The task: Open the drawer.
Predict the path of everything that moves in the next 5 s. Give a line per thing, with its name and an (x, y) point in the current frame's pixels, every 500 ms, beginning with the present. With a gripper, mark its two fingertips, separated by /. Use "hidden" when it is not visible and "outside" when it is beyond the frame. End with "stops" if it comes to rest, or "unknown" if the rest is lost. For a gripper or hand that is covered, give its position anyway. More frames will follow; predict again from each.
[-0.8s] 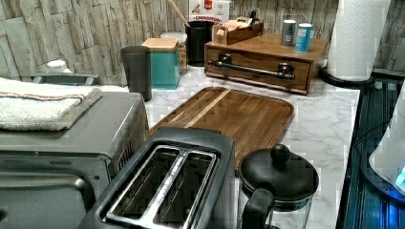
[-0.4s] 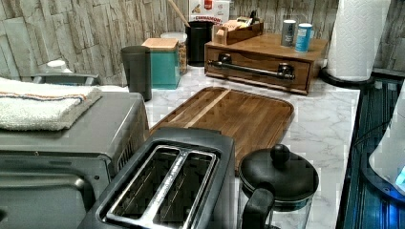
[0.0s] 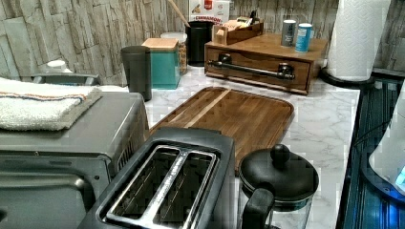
robot gripper: outside outside (208, 21)/(223, 16) (219, 26)/(234, 20) (222, 35)/(237, 28) (225, 49)/(240, 41) (227, 61)/(242, 52) (223, 71)/(239, 62) (221, 85)/(237, 75) (222, 85)/(234, 77) (223, 85)/(231, 78)

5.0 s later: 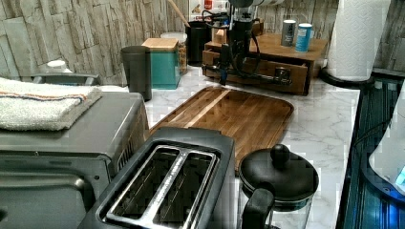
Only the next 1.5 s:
wooden drawer with black handle: (260, 66) (254, 71) (249, 77) (244, 81)
robot gripper: (223, 85)/(231, 78) (212, 92)/(222, 84) (202, 99)/(212, 90) (194, 104)/(205, 94)

